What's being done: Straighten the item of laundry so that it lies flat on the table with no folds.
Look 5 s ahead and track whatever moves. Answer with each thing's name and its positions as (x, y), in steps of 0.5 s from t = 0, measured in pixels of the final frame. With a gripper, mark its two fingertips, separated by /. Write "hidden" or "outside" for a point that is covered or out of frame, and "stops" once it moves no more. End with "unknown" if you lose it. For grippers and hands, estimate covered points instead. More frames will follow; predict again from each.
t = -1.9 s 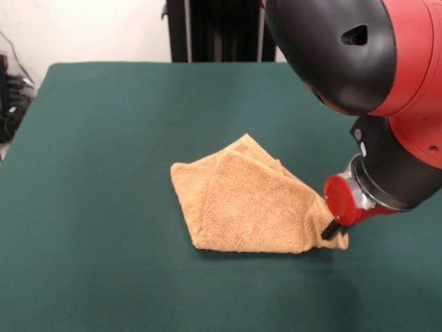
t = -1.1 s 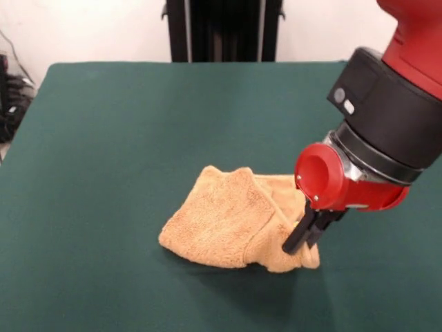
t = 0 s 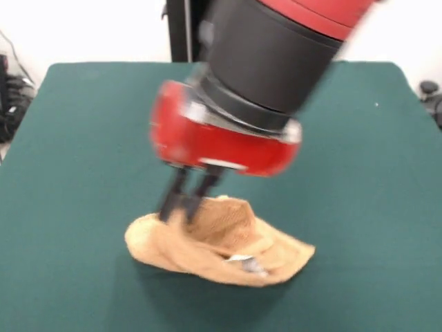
orange towel: (215, 243) (110, 259) (52, 267) (50, 267) (53, 259) (64, 249) (79, 233) (83, 214) (89, 164) (83, 147) (88, 148)
gripper: (181, 224)/(181, 224) outside outside outside (1, 173)/(1, 173) (65, 135)/(65, 135) (120, 115)/(120, 115) (112, 97)/(112, 97) (32, 54)/(32, 54) (21, 38)/(21, 38) (46, 40)/(46, 40)

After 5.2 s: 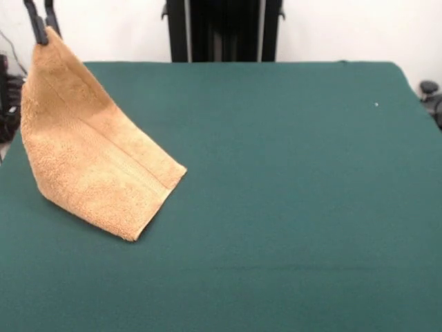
orange towel: (90, 149) (95, 151) (96, 159) (95, 164) (88, 171) (76, 175) (70, 179) (69, 185) (68, 188) (65, 198) (63, 207)
gripper: (57, 42)/(57, 42) (81, 53)/(81, 53) (96, 75)/(96, 75) (90, 90)/(90, 90) (36, 121)/(36, 121) outside outside outside outside outside outside

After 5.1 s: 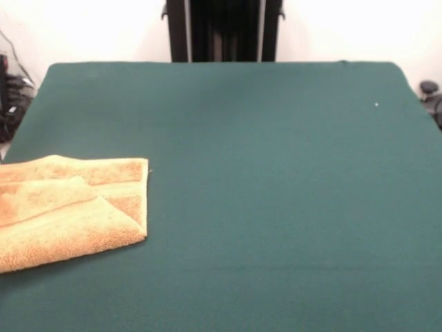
orange towel: (62, 209) (61, 213) (62, 212) (63, 210) (63, 211) (64, 212) (64, 214) (64, 214) (63, 212) (61, 212) (57, 219)
gripper: outside outside (21, 232)/(21, 232) outside outside outside outside outside outside outside outside

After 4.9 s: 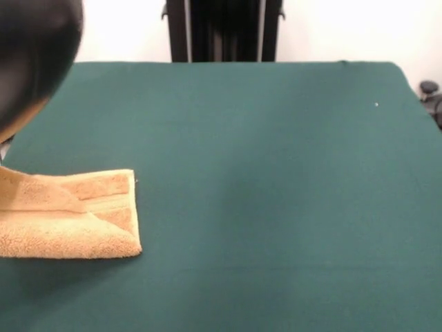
orange towel: (57, 216) (59, 234) (52, 249) stops
gripper: outside outside outside outside (10, 183)/outside (94, 116)/(44, 133) (70, 61)/(27, 77) (128, 101)/(88, 116) (130, 135)/(92, 148) (116, 164)/(79, 176) (139, 175)/(107, 188)

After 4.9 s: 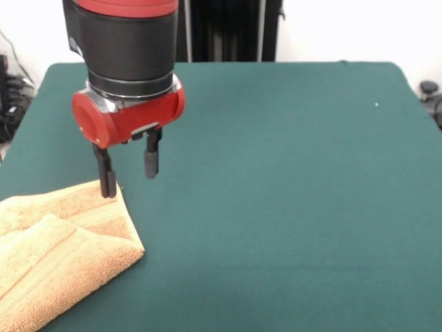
gripper: (148, 175)/(118, 189) (160, 178)/(132, 192) (155, 179)/(126, 192) (142, 181)/(111, 194) (139, 185)/(107, 197) (142, 188)/(115, 199) (125, 197)/(125, 197) (114, 198)/(114, 198) (93, 192)/(93, 192) (86, 190)/(86, 190) (81, 189)/(81, 189)

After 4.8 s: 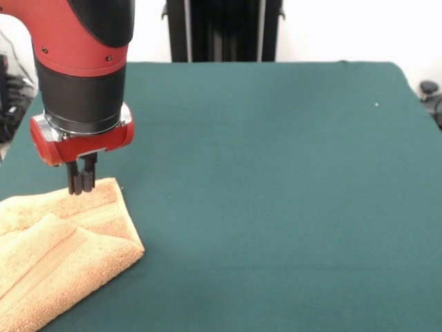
orange towel: (52, 249) (52, 249) (52, 249) (52, 249) (52, 249) (53, 250) (54, 252) (54, 252) (54, 252) (64, 243) (75, 230)
gripper: (85, 189)/(85, 189) (70, 191)/(70, 191) (45, 198)/(45, 198) (50, 206)/(50, 206) (74, 205)/(74, 205) (82, 210)/(82, 210) (85, 213)/(85, 213) (85, 213)/(85, 213) (86, 212)/(86, 212) (107, 202)/(107, 202) (149, 181)/(149, 181)

